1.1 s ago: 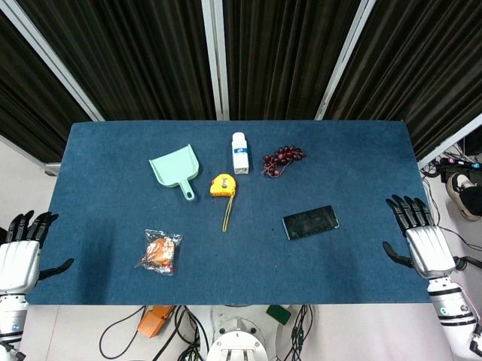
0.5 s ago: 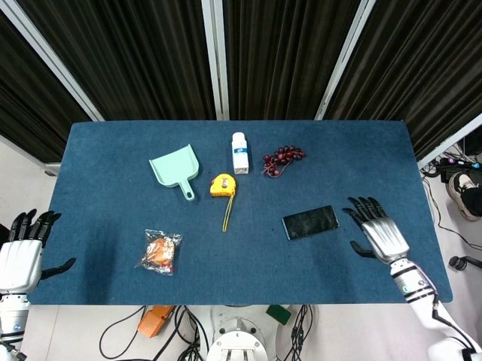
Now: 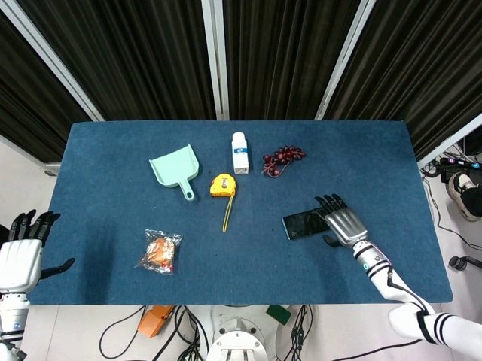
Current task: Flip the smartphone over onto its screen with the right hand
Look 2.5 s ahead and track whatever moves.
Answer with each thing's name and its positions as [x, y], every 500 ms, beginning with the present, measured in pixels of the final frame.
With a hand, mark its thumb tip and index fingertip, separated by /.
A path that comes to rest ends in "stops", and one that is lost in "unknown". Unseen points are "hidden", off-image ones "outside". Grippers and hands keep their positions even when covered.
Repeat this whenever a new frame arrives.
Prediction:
right robot hand: [324, 236]/[310, 214] [319, 234]/[307, 211] [317, 233]/[305, 209] [323, 231]/[312, 212] [320, 218]/[311, 203] [320, 208]/[309, 190]

